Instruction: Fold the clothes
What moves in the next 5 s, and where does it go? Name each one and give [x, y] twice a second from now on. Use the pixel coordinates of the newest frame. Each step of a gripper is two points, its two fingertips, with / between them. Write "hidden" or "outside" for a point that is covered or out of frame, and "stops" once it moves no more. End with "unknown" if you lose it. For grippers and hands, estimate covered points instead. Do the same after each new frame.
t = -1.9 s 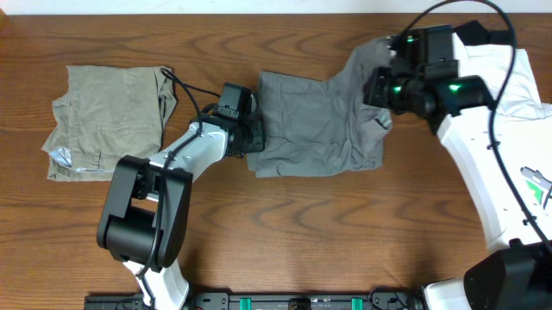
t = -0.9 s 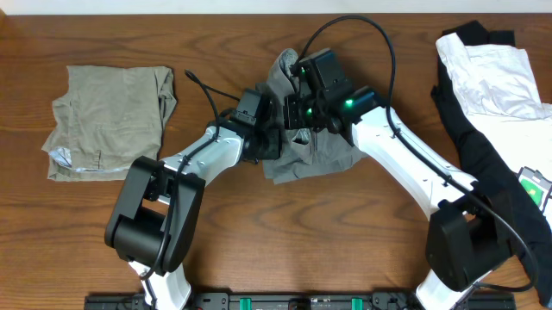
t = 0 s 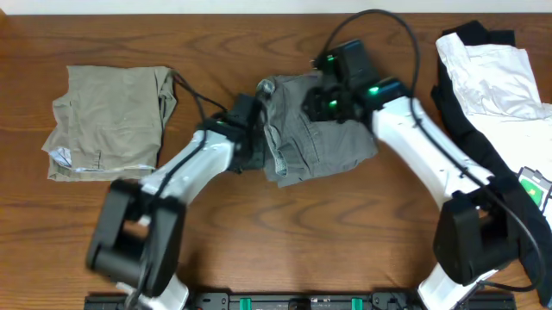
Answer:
dark grey shorts: [316, 127] [316, 127] [316, 126] [316, 126] [321, 129] [324, 132] [326, 135] [327, 137] [325, 137] [323, 138] [337, 144]
robot's left gripper: [243, 156]/[254, 157] [266, 99]/[277, 101] [278, 104]/[291, 107] [256, 119]/[269, 120] [261, 146]/[272, 146] [272, 166]/[282, 167] [284, 182]/[294, 184] [253, 112]/[287, 119] [256, 94]/[286, 98] [265, 114]/[292, 117] [300, 138]/[312, 142]
robot's right gripper: [308, 106]/[320, 106] [364, 112]/[368, 112] [365, 117]/[369, 118] [364, 120]/[368, 120] [355, 125]/[356, 125] [356, 135]/[356, 135] [361, 107]/[367, 107] [369, 77]/[380, 76] [356, 97]/[370, 95] stops

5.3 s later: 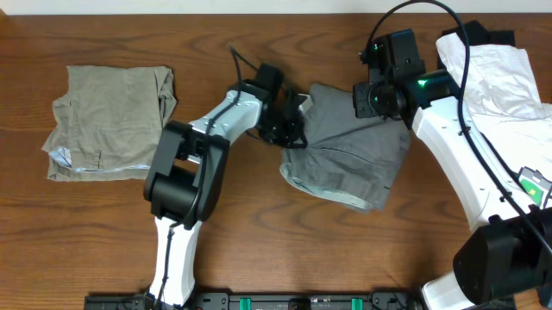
dark grey shorts: [345, 148] [248, 90] [167, 81] [132, 75] [109, 73] [94, 81] [93, 96] stops
robot's left gripper: [301, 143]/[302, 143] [203, 92]/[205, 93] [122, 89]/[124, 89] [108, 89]/[109, 89] [81, 73]/[83, 73] [64, 91]/[68, 90] [42, 101]/[82, 87] [57, 96]/[65, 94] [69, 139]/[87, 128] [55, 96]/[86, 82] [153, 94]/[197, 91]
robot's right gripper: [356, 100]/[371, 99] [360, 104]/[373, 103] [360, 105]/[373, 104] [360, 105]/[374, 104] [360, 105]/[374, 104] [360, 105]/[374, 104] [359, 105]/[374, 104] [360, 105]/[374, 104] [358, 109]/[378, 107] [346, 105]/[388, 101] [389, 99]/[434, 103]

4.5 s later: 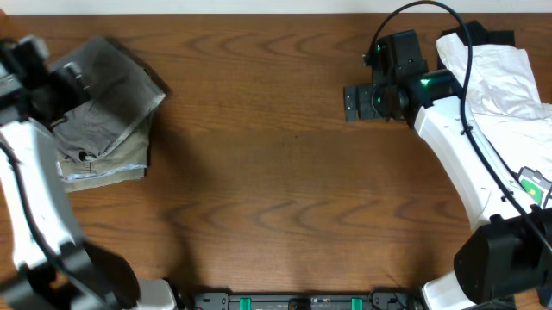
robot's left gripper: [59, 91]/[92, 77] [155, 96]/[199, 94] [167, 130]/[210, 130] [162, 163]/[209, 169] stops
robot's right gripper: [346, 103]/[389, 99] [391, 99]/[437, 104] [406, 130]/[454, 136] [406, 190]/[453, 197] [405, 207]/[451, 215] [411, 209]/[458, 216] [410, 178]/[457, 180] [401, 171]/[446, 171] stops

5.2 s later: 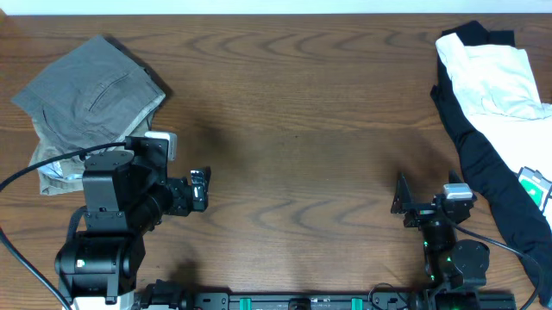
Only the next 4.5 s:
robot's left gripper: [163, 163]/[209, 169] [162, 164]/[209, 170] [151, 192]/[199, 196] [157, 184]/[203, 189] [148, 175]/[195, 175] stops

